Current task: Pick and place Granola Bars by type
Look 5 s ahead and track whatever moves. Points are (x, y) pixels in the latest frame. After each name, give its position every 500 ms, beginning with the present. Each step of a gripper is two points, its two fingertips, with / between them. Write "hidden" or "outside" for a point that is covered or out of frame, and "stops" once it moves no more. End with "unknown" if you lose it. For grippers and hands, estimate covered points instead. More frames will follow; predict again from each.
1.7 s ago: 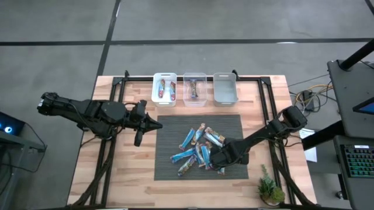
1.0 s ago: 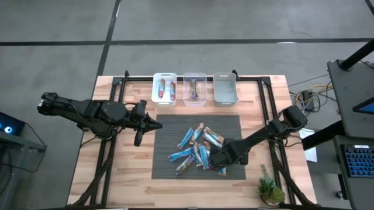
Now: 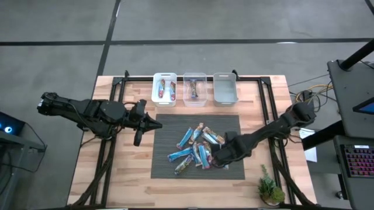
blue granola bar: (224, 158) (228, 132) (232, 106) (232, 89) (229, 85) (226, 83) (227, 85) (227, 88) (225, 91) stops
robot's left gripper: (162, 126)/(162, 126) (162, 125)/(162, 125) (162, 124)/(162, 124) (162, 122)/(162, 122) (163, 120)/(163, 120) stops
robot's right gripper: (225, 151)/(227, 151) (222, 134)/(224, 134) (229, 102)/(231, 102) (230, 84)/(232, 84) (225, 83)/(227, 83) (222, 81)/(223, 81) (224, 84)/(226, 84) (224, 84)/(226, 84) (225, 87)/(229, 87) (221, 89)/(226, 87) (213, 109)/(217, 105)

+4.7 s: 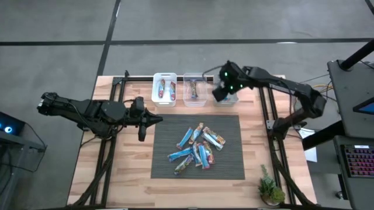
robot's left gripper: (163, 119)/(163, 119) (163, 116)/(163, 117) (168, 122)/(169, 127) (170, 131)/(172, 136) (173, 132)/(174, 137) (168, 134)/(169, 138) (165, 134)/(167, 139) (159, 132)/(161, 137) stops
robot's right gripper: (217, 94)/(222, 91) (213, 115)/(217, 110) (213, 125)/(216, 120) (215, 129)/(218, 124) (216, 132)/(219, 127) (217, 137)/(220, 132) (213, 141)/(216, 136) (215, 141)/(217, 136) stops

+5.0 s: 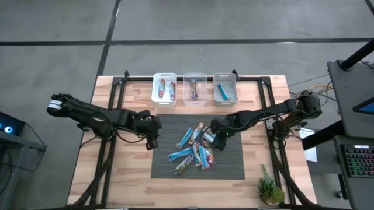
robot's left gripper: (157, 130)/(159, 135) (161, 129)/(163, 134) (164, 130)/(165, 135) (164, 130)/(166, 135) (167, 134)/(168, 138) (172, 143)/(172, 148) (173, 150)/(173, 155) (175, 151)/(175, 156) (174, 148)/(175, 153) (176, 151)/(176, 157) (178, 153)/(179, 158)

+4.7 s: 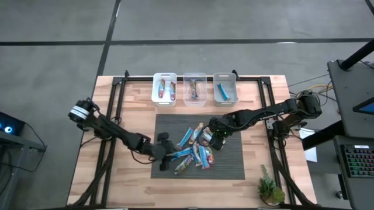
robot's left gripper: (177, 152)/(177, 157) (177, 153)/(178, 158) (176, 153)/(176, 158) (176, 154)/(176, 158) (177, 153)/(177, 157) (182, 144)/(182, 149) (179, 146)/(180, 150) (174, 147)/(175, 154) (174, 149)/(175, 157) (174, 152)/(175, 159) (173, 153)/(174, 159)
robot's right gripper: (212, 138)/(215, 134) (212, 138)/(215, 134) (212, 138)/(215, 134) (212, 138)/(214, 134) (213, 138)/(214, 134) (214, 137)/(216, 134) (215, 130)/(216, 127) stops

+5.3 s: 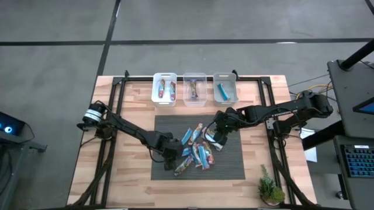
blue granola bar: (181, 153) (181, 154) (185, 148) (190, 120) (193, 78) (194, 80) (195, 83) (196, 86) (199, 90) stops
robot's left gripper: (174, 155)/(174, 158) (175, 156)/(175, 158) (178, 152)/(178, 154) (187, 123)/(187, 125) (190, 84)/(191, 85) (193, 78)/(195, 78) (195, 86)/(197, 86) (195, 89)/(197, 89) (195, 90)/(199, 90) (199, 91)/(200, 91) (196, 104)/(196, 104)
robot's right gripper: (215, 129)/(216, 128) (215, 129)/(216, 128) (215, 129)/(216, 127) (223, 127)/(224, 125) (224, 126)/(225, 124) (225, 123)/(226, 121) stops

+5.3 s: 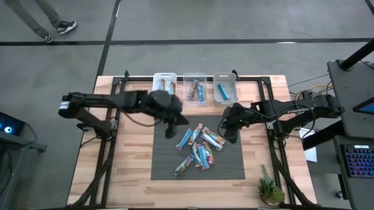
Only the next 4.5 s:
robot's left gripper: (188, 122)/(188, 122) (171, 133)/(171, 133) (166, 134)/(166, 134) stops
robot's right gripper: (221, 127)/(222, 125) (219, 129)/(219, 129) (215, 129)/(215, 129) (209, 131)/(211, 128) (209, 135)/(211, 131) (210, 137)/(213, 133) (212, 138)/(214, 134) (212, 139)/(214, 135) (213, 137)/(214, 136) (214, 133)/(215, 132)

